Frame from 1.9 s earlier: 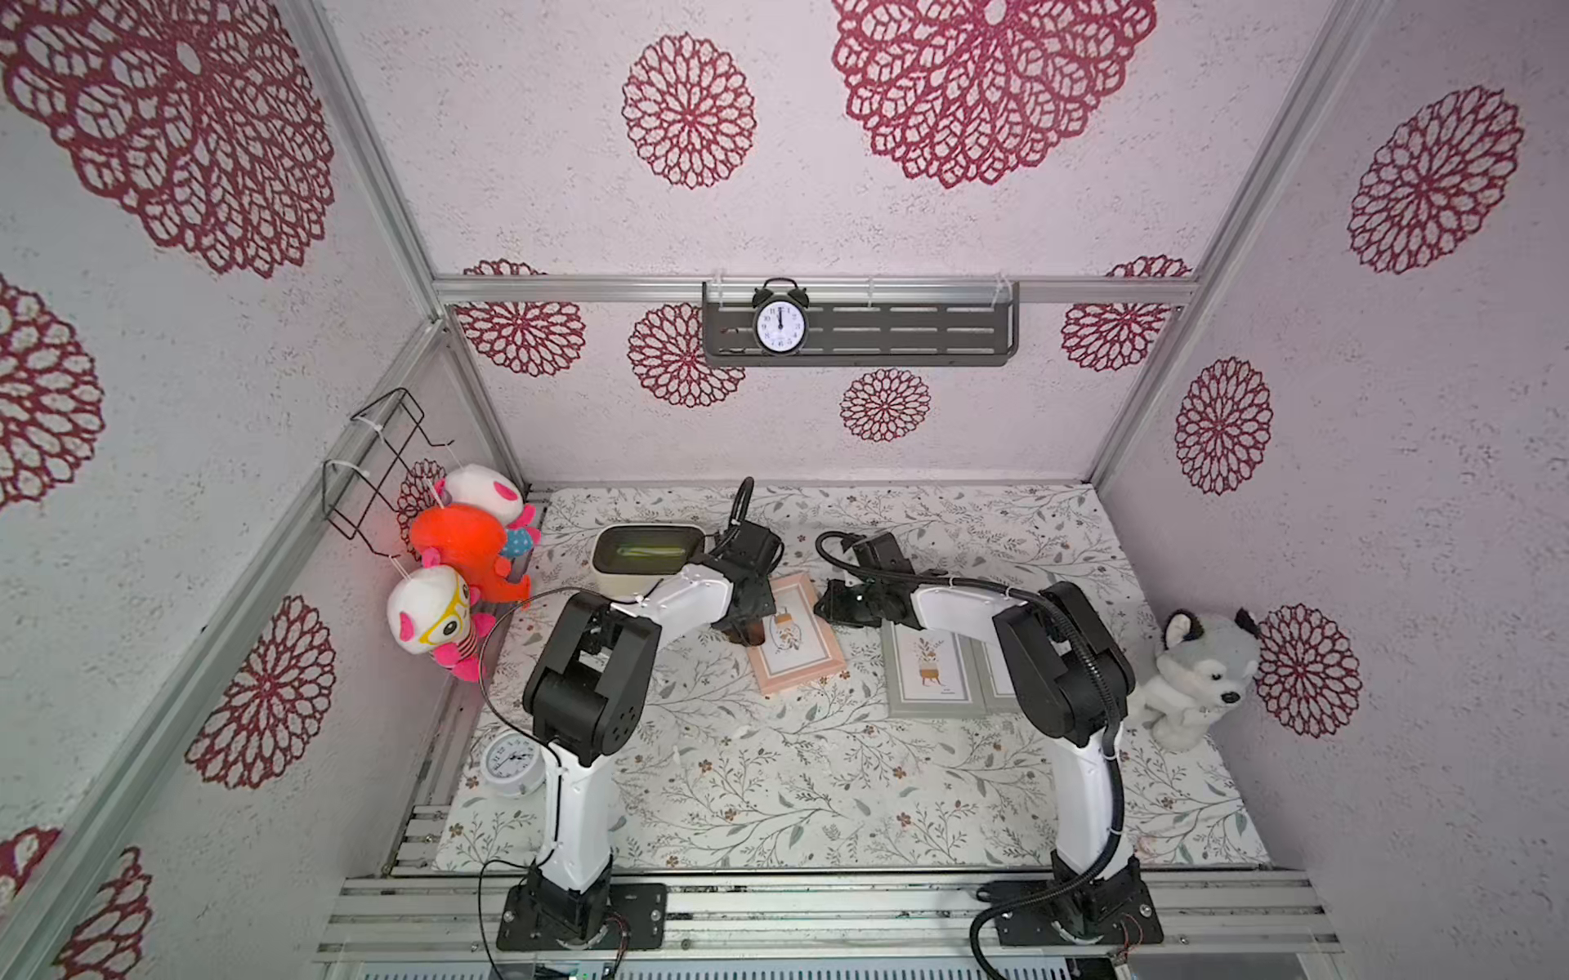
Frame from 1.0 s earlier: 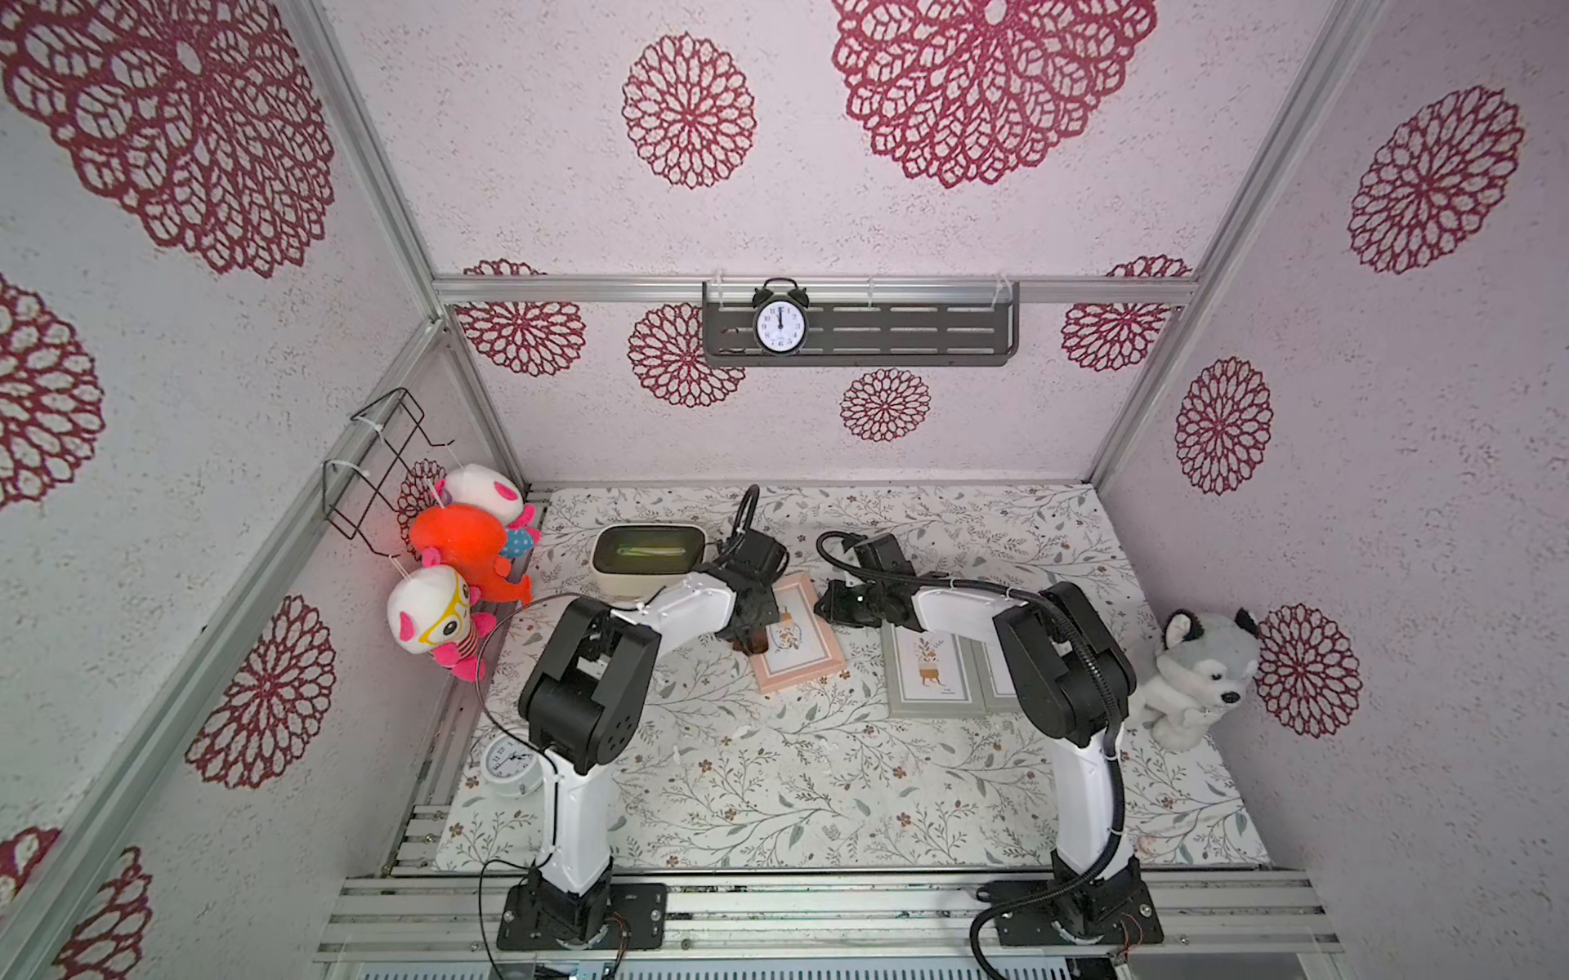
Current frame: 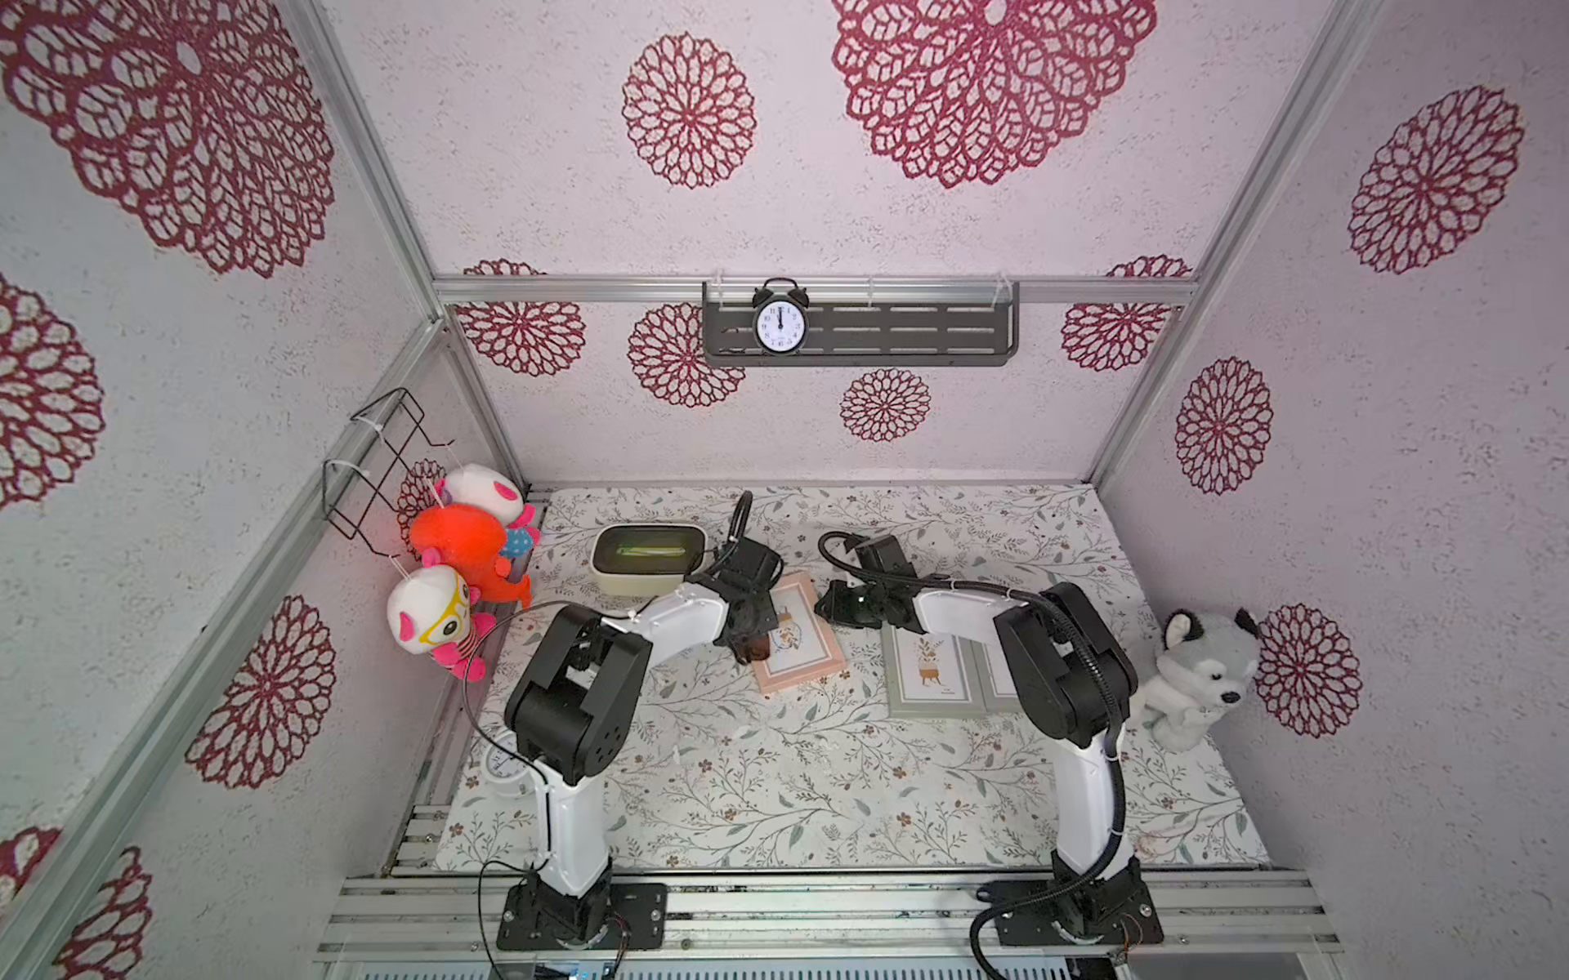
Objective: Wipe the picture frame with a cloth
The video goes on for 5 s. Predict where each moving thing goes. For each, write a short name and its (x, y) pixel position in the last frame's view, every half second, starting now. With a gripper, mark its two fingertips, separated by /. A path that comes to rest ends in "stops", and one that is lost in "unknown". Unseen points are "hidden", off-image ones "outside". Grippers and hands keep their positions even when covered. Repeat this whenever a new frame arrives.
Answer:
brown cloth: (755, 644) (755, 655) (785, 598) (812, 567) (829, 561) (821, 586) (826, 627) (814, 649) (799, 644) stops
robot's left gripper: (750, 627)/(753, 626) (751, 654)/(755, 653) (776, 580)/(780, 579) (819, 565)/(821, 564) (831, 560)/(833, 559) (777, 599)/(803, 587) (731, 661)/(753, 646) (748, 665)/(759, 657) stops
robot's right gripper: (819, 612)/(826, 613) (820, 607)/(836, 612) (832, 546)/(854, 554) (827, 542)/(839, 559) (820, 529)/(821, 551) (822, 551)/(823, 554) (815, 603)/(819, 603) (798, 645)/(803, 643) (788, 636)/(793, 635) stops

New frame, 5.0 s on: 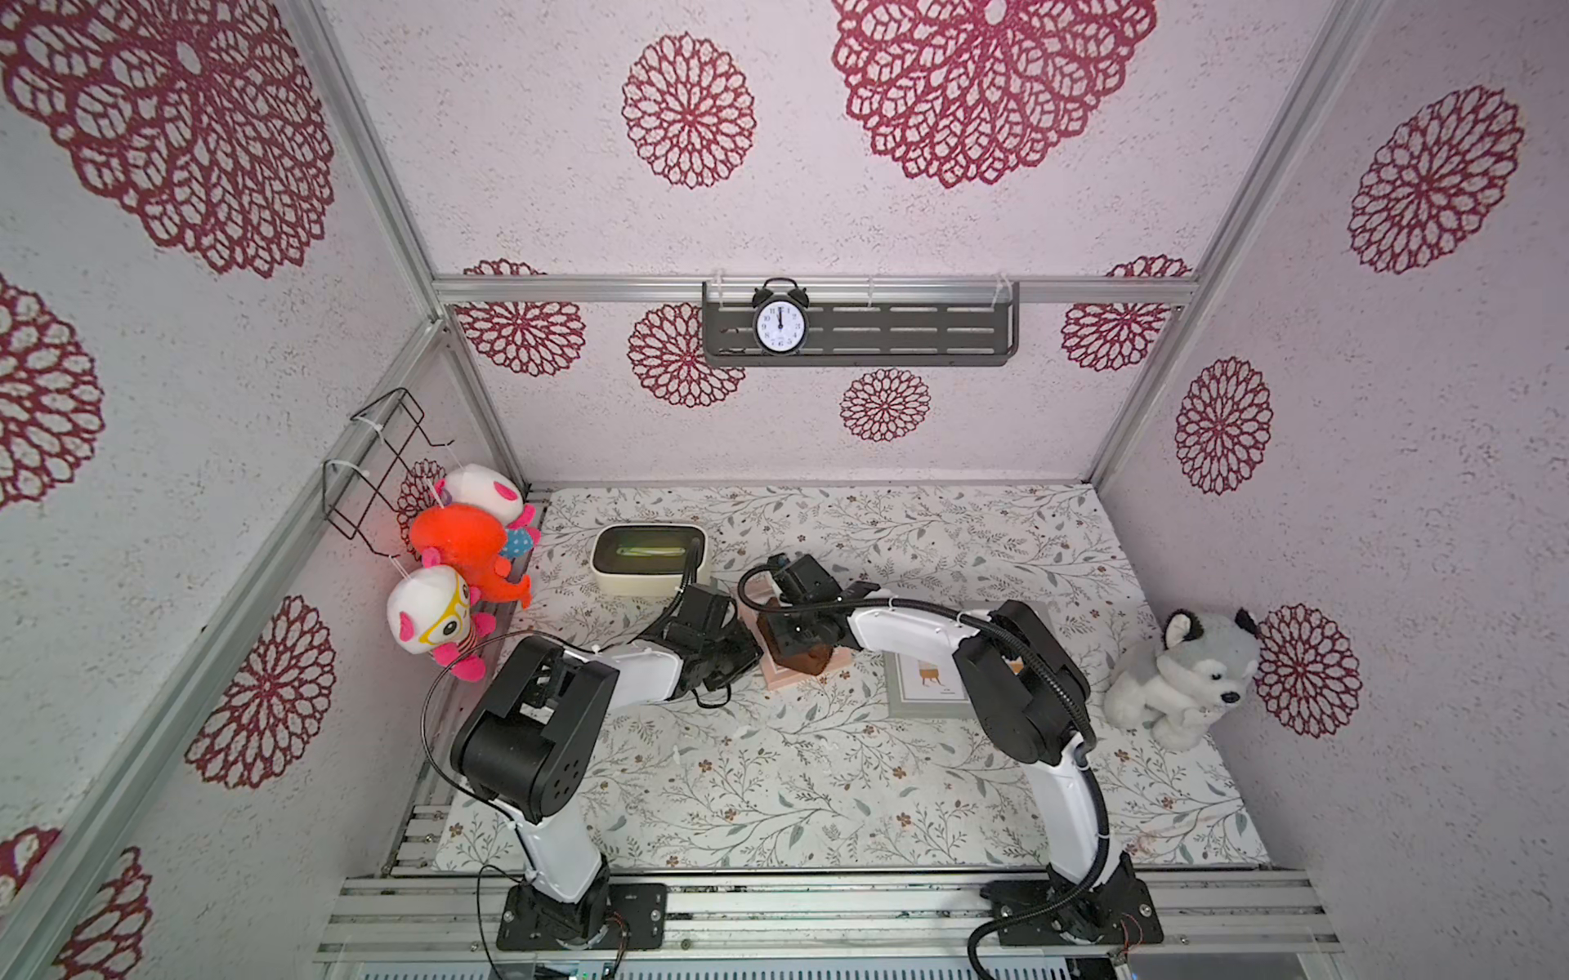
brown cloth: (797, 639) (798, 634) (799, 628) (799, 624) (804, 627) (812, 635) (814, 641) (822, 618) (835, 639) stops
robot's right gripper: (783, 631)/(788, 629) (780, 624)/(785, 622) (784, 612)/(790, 610) (785, 620)/(790, 619) (799, 629)/(804, 627) (811, 617)/(816, 615) (805, 619)/(810, 617) (810, 598)/(816, 597) (840, 591)/(846, 590) (816, 621)/(821, 619) (820, 643)/(825, 641)

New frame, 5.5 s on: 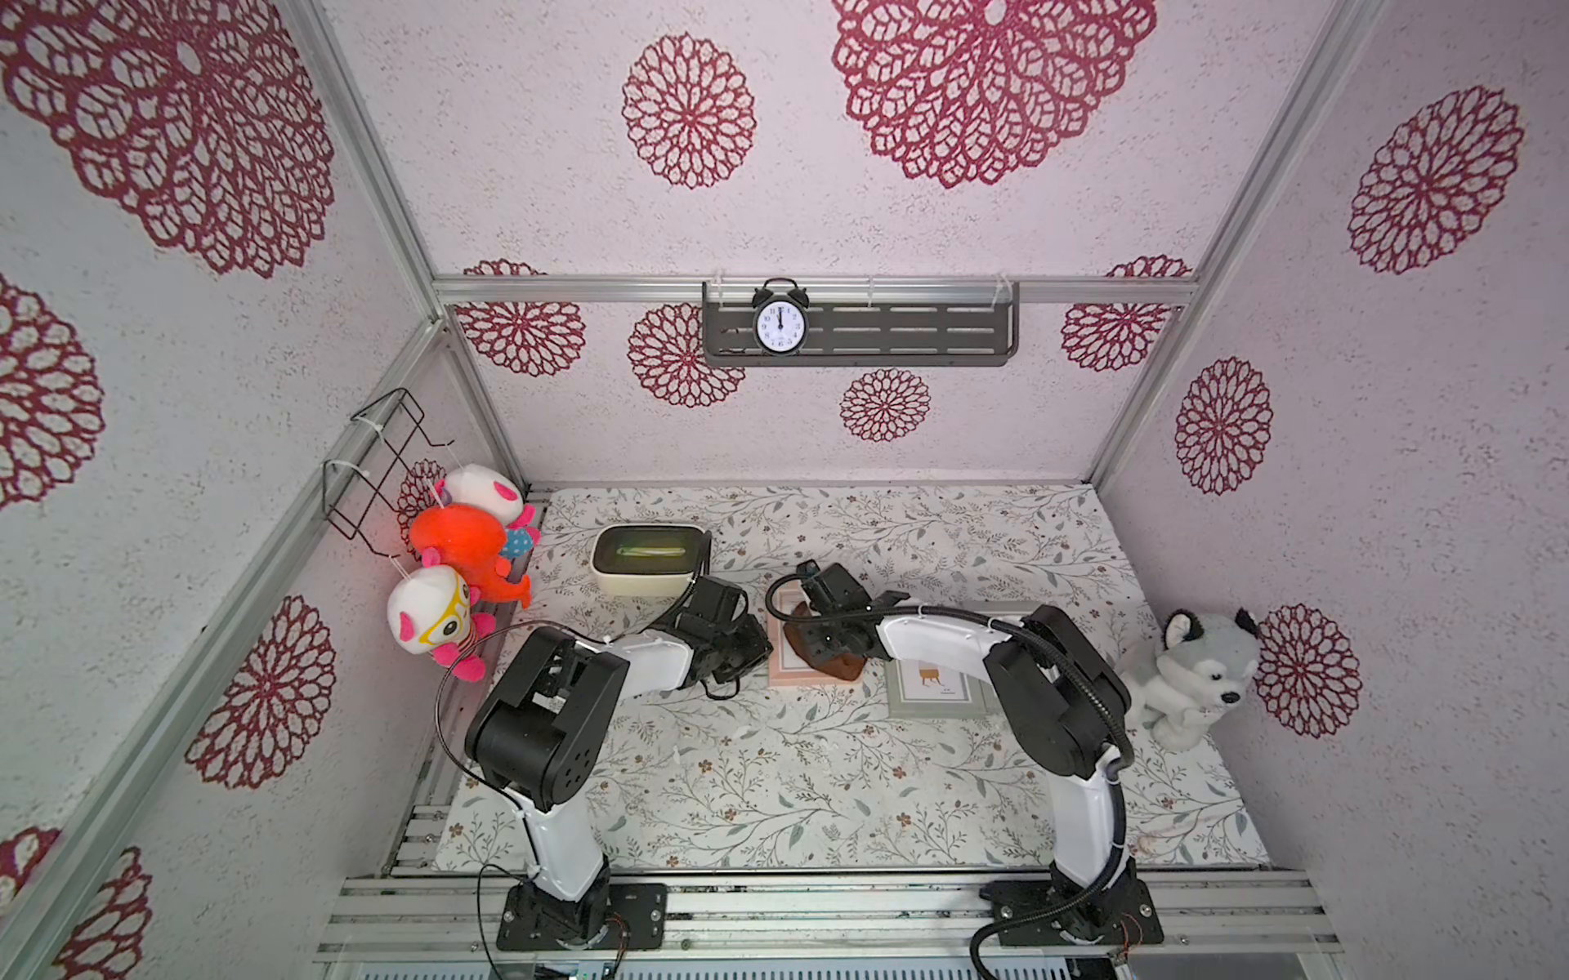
brown cloth: (824, 647) (819, 625) (821, 620) (826, 632) (831, 644) (836, 657) (880, 621) (925, 585) (971, 541) (916, 584) (911, 584)
robot's left gripper: (765, 655)/(770, 651) (766, 655)/(771, 651) (767, 654)/(772, 650) (767, 654)/(772, 650) (767, 653)/(772, 650) (769, 653)/(774, 650) (762, 663)/(770, 659) (757, 643)/(782, 631) (746, 646)/(785, 627) (755, 635)/(797, 614) (759, 625)/(801, 605)
robot's right gripper: (816, 640)/(821, 638) (809, 619)/(814, 617) (809, 614)/(814, 613) (816, 608)/(821, 607) (821, 615)/(826, 614) (831, 648)/(836, 646) (891, 572)/(896, 573) (938, 536)/(945, 538) (967, 503)/(1013, 519) (899, 557)/(938, 565) (900, 525)/(940, 532)

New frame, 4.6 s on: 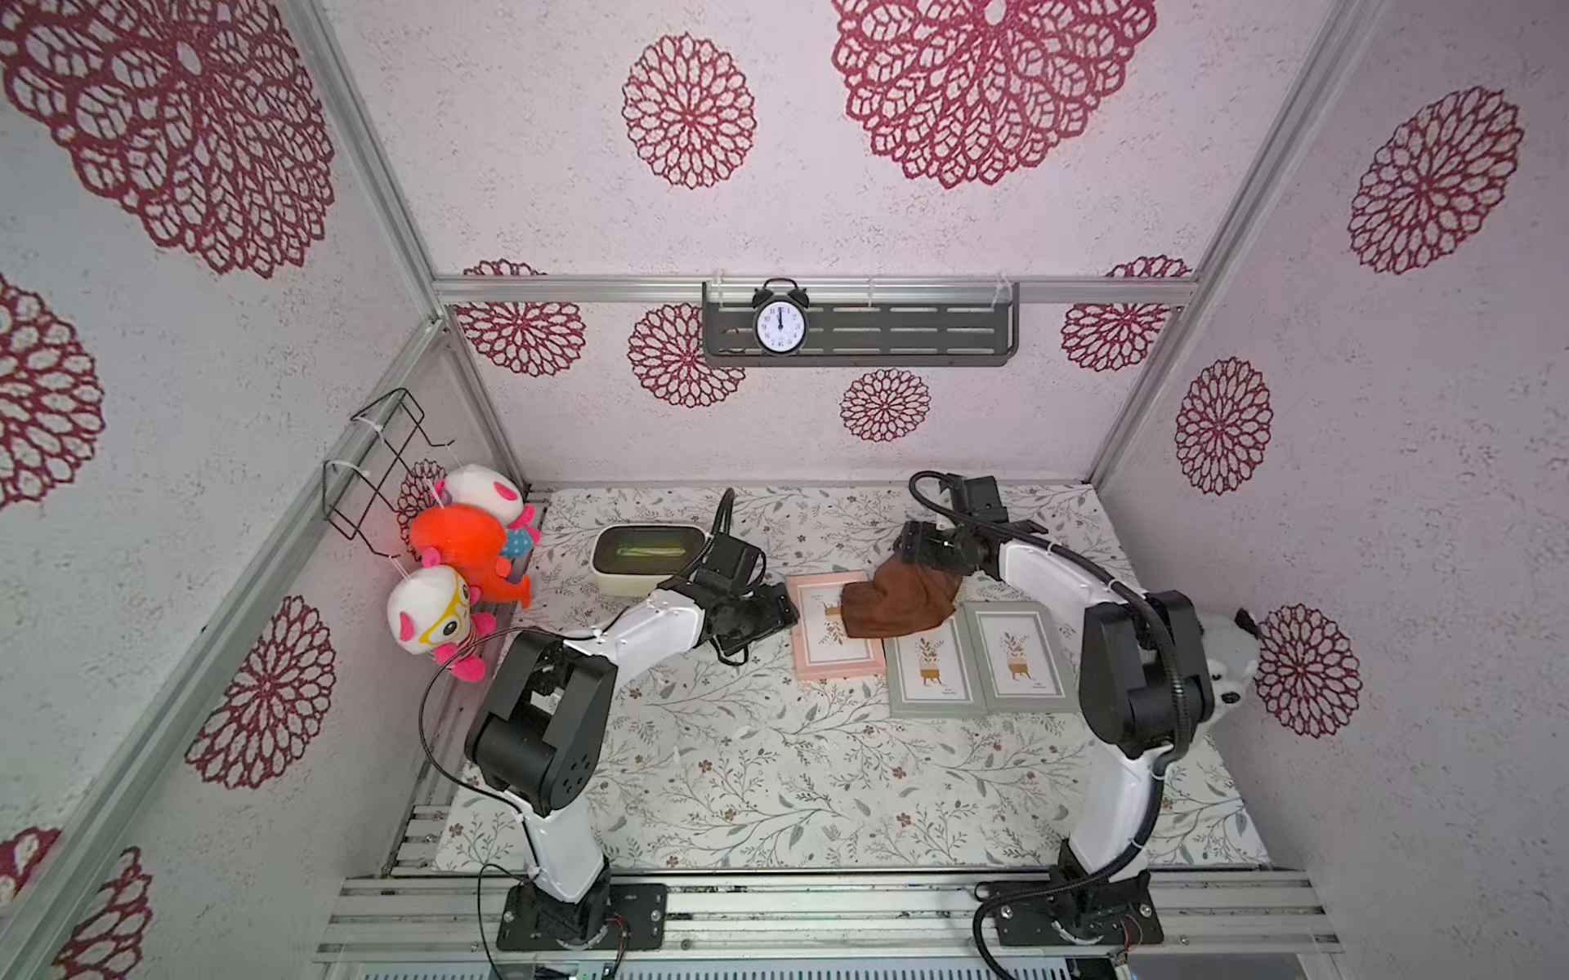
brown cloth: (900, 598) (914, 581) (951, 553) (949, 562) (945, 565) (942, 567) (936, 568) (904, 566) stops
robot's left gripper: (756, 633)/(798, 613) (760, 627)/(801, 607) (786, 602)/(823, 586) (854, 565)/(884, 547) (896, 557)/(918, 539) (909, 546)/(914, 542) (895, 558)/(896, 558) (830, 539)/(862, 523) (787, 582)/(816, 569) (792, 607)/(809, 599) (790, 611)/(806, 604)
robot's right gripper: (897, 544)/(936, 552) (906, 525)/(947, 531) (930, 488)/(969, 501) (917, 522)/(943, 550) (916, 522)/(932, 552) (914, 520)/(928, 550) (954, 498)/(973, 527) (940, 524)/(972, 543) (866, 594)/(889, 599) (862, 595)/(871, 596) (860, 603)/(863, 603)

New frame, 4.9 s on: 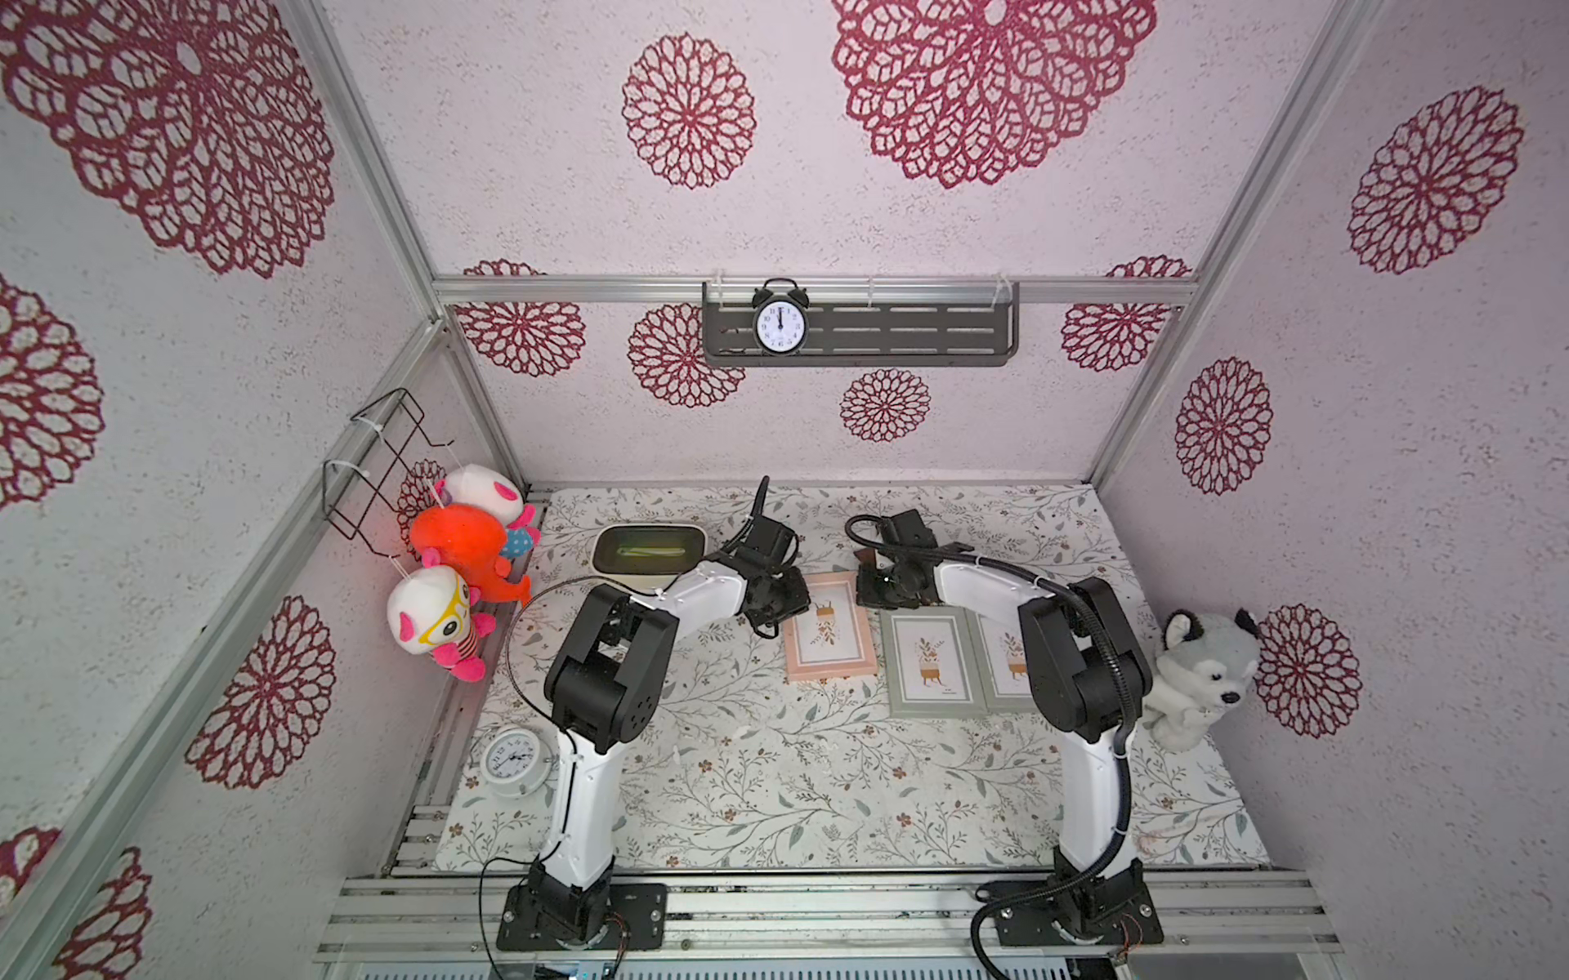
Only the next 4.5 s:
pink picture frame: (826, 625) (824, 627) (824, 627) (824, 631) (837, 646) (838, 659) stops
robot's left gripper: (791, 610)/(807, 603) (792, 638)/(809, 632) (768, 636)/(797, 627) (783, 647)/(799, 642) (799, 669)/(813, 665) (777, 658)/(817, 651) (614, 593)/(678, 573) (521, 622)/(585, 598) (533, 614)/(596, 596) (542, 613)/(602, 599)
robot's right gripper: (859, 596)/(862, 597) (864, 633)/(867, 634) (850, 617)/(868, 620) (855, 637)/(866, 639) (878, 674)/(887, 677) (891, 618)/(933, 628) (1021, 584)/(1087, 607) (1034, 624)/(1100, 640) (1011, 626)/(1074, 633) (1007, 616)/(1070, 622)

